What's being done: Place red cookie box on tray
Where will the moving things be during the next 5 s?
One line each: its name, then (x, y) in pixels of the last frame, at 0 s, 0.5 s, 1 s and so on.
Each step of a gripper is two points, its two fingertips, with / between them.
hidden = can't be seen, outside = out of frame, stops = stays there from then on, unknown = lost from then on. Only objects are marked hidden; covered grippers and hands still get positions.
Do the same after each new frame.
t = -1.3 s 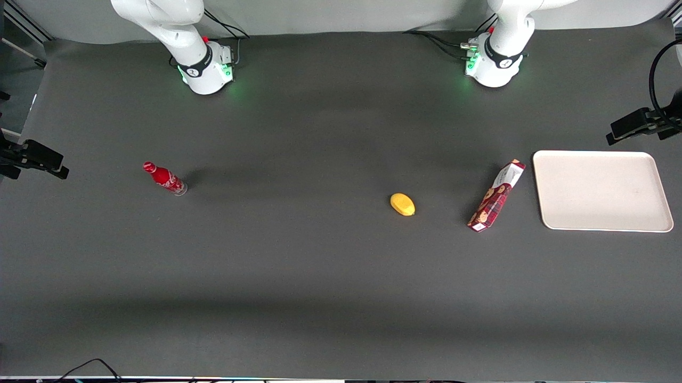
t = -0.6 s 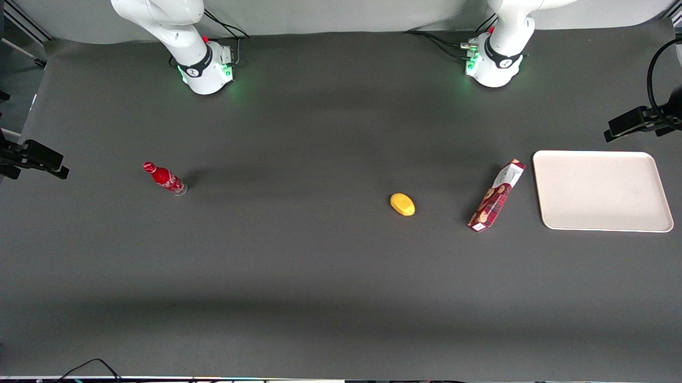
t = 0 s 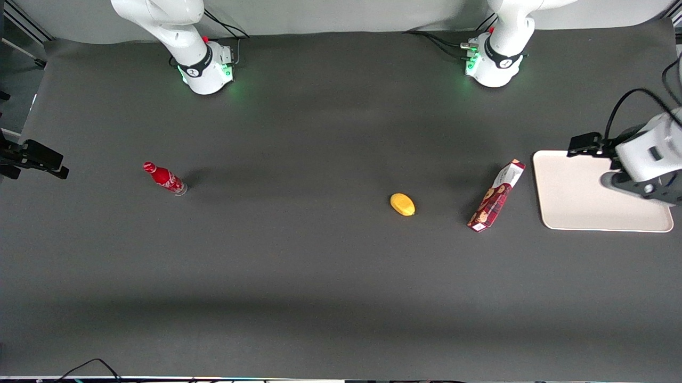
red cookie box: (497, 196) (497, 196) (497, 196) (503, 197) (572, 190) (668, 178) hidden (676, 191) (666, 191) stops
gripper: (570, 153)/(609, 164) (516, 176)/(542, 196) (495, 185)/(518, 202) (495, 192)/(502, 196) (545, 192)/(550, 193) outside outside (670, 187)/(675, 187) (655, 187)/(673, 186) outside outside

